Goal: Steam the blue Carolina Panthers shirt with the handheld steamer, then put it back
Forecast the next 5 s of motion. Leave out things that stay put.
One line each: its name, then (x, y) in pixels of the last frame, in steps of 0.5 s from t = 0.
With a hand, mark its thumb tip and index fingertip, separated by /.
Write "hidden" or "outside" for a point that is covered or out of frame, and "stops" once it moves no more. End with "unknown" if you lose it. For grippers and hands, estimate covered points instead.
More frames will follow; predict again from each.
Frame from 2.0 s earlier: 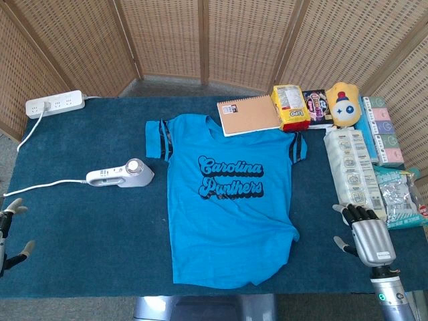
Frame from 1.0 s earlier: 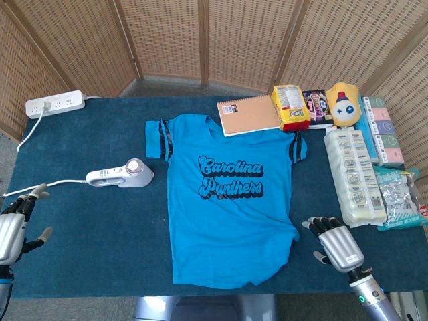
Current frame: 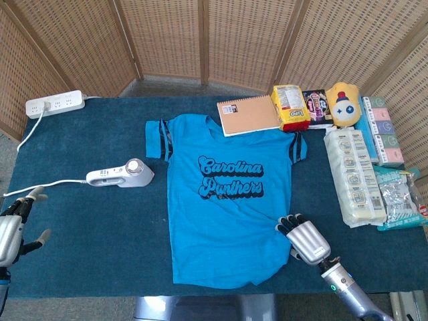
left robot hand: (49, 231)/(43, 187) (47, 231)/(41, 187) (53, 222)/(49, 179) (56, 212)/(55, 170) (72, 195)/(72, 156) (86, 185)/(89, 149) (102, 181)/(105, 146) (111, 178)/(116, 142) (115, 176)/(122, 147) (117, 177)/(122, 161) (115, 177)/(118, 163)
right robot hand: (292, 251)/(276, 228) (280, 252)/(265, 232) (274, 249)/(263, 234) (279, 247)/(270, 231) (283, 245)/(275, 230) (287, 243)/(278, 228) (290, 242)/(281, 226) (293, 241)/(286, 225) (295, 239)/(290, 224) stops

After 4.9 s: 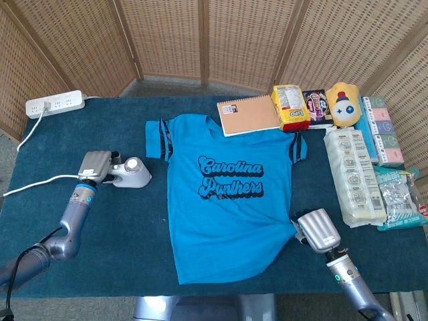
white handheld steamer: (121, 173) (120, 174) (119, 173) (140, 174) (168, 179) (191, 191) (203, 204) (197, 205) (192, 203) (205, 212) (205, 211)
left robot hand: (116, 177)/(118, 162) (115, 177)/(118, 163) (113, 177)/(117, 162) (131, 177)/(136, 162) (161, 181)/(167, 166) (184, 191)/(192, 177) (194, 204)/(205, 191) (188, 204)/(199, 191) (184, 202)/(195, 189) (196, 211)/(208, 199) (195, 209)/(208, 196)
right robot hand: (297, 237)/(292, 223) (297, 236)/(293, 223) (297, 236)/(293, 223) (297, 236)/(293, 223) (301, 235)/(298, 224) (304, 234)/(303, 224) (305, 234)/(304, 224) (305, 234)/(304, 224) (305, 234)/(304, 224) stops

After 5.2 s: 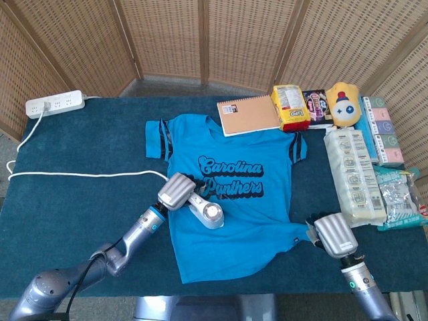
white handheld steamer: (200, 207) (188, 195) (195, 202) (204, 219) (198, 220) (188, 206) (188, 206) (194, 221) (188, 210) (195, 215) (205, 224)
left robot hand: (191, 204)/(202, 191) (179, 194)/(190, 179) (186, 201)/(197, 187) (194, 218)/(208, 205) (189, 218)/(203, 205) (180, 205)/(193, 191) (180, 205)/(192, 191) (185, 220)/(199, 207) (179, 207)/(191, 194) (187, 214)/(200, 201) (196, 222)/(210, 209)

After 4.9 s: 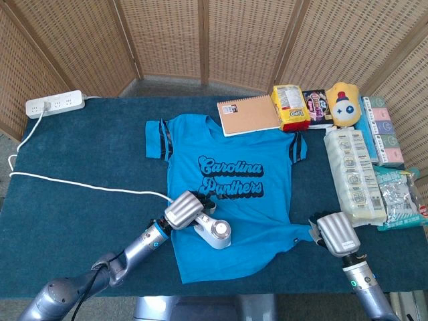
white handheld steamer: (206, 226) (199, 215) (193, 213) (209, 221) (191, 208) (197, 214) (207, 222) (192, 211) (180, 200) (156, 184) (129, 171)
left robot hand: (197, 224)/(212, 211) (189, 213)/(204, 200) (184, 211)/(198, 198) (199, 219)/(214, 205) (182, 206)/(195, 193) (188, 213)/(201, 199) (198, 221)/(212, 208) (184, 210)/(196, 196) (171, 197)/(182, 182) (147, 183)/(155, 167) (120, 172)/(126, 155)

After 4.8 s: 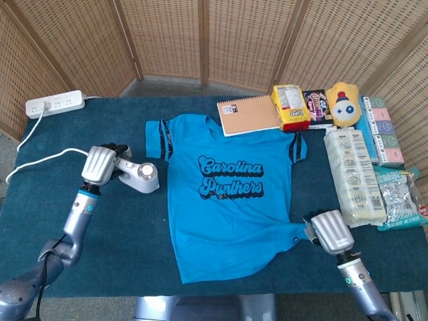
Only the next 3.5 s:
left robot hand: (123, 173)/(129, 156) (116, 170)/(122, 153) (124, 173)/(129, 156) (122, 176)/(128, 147) (120, 179)/(126, 139) (118, 178)/(120, 141) (112, 182)/(110, 146) (104, 189)/(102, 152)
right robot hand: (306, 231)/(304, 221) (306, 231)/(304, 221) (308, 230)/(306, 220) (308, 230)/(306, 220) (307, 230)/(306, 220) (307, 230)/(306, 220) (311, 232)/(309, 220) (316, 233)/(314, 220)

